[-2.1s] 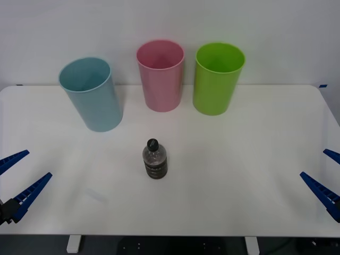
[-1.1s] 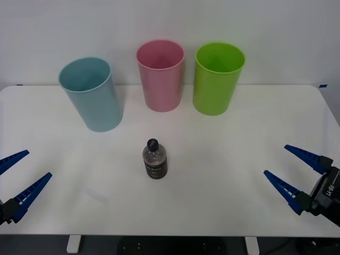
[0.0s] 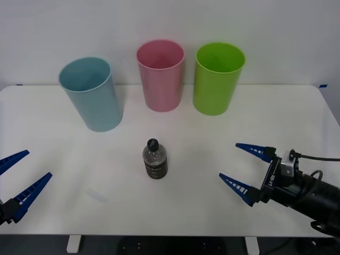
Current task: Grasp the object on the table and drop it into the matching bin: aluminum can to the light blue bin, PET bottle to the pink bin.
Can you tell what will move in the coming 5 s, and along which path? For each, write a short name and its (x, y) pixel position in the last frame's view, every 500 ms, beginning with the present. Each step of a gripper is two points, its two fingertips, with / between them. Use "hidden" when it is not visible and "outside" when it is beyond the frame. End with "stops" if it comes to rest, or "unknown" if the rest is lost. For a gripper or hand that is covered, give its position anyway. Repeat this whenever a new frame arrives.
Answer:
PET bottle with black cap and label: (155, 160) (155, 160) (155, 160) (155, 160) (155, 160) (155, 160) (155, 160) (155, 159) (155, 155) (159, 141) (168, 117)
robot's right gripper: (222, 173)/(237, 146) (197, 174)/(212, 147) (180, 177)/(195, 150) (168, 177)/(184, 150) (156, 173)/(172, 147) (144, 173)/(161, 147) (136, 171)/(154, 145) (143, 162)/(150, 151) (144, 157)/(148, 151) (147, 143)/(153, 137) (155, 117)/(161, 112)

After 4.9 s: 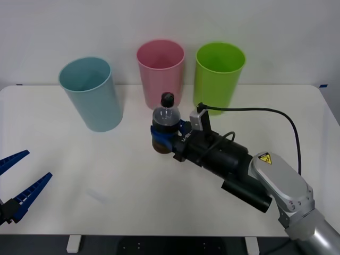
PET bottle with black cap and label: (165, 125) (175, 95) (184, 64) (177, 38) (170, 12) (160, 7) (158, 9) (158, 20) (158, 52) (159, 82) hidden
robot's right gripper: (153, 125)/(158, 120) (164, 97)/(171, 93) (168, 65)/(175, 62) (165, 29)/(172, 26) (156, 10)/(163, 7) (147, 6)/(155, 4) (148, 7)/(156, 5) (138, 9)/(166, 3) (135, 10)/(167, 3) (143, 18)/(174, 9) (163, 41)/(193, 27)

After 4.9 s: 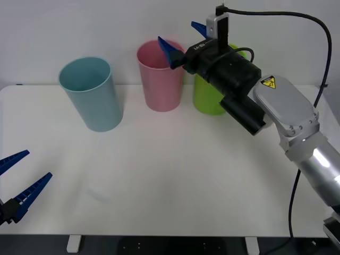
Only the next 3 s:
robot's right gripper: (160, 37)/(190, 24) (185, 68)/(212, 48) (215, 99)/(239, 74) (242, 129)/(265, 101) (267, 158)/(288, 129) (272, 168)/(293, 142) (274, 177)/(294, 151)

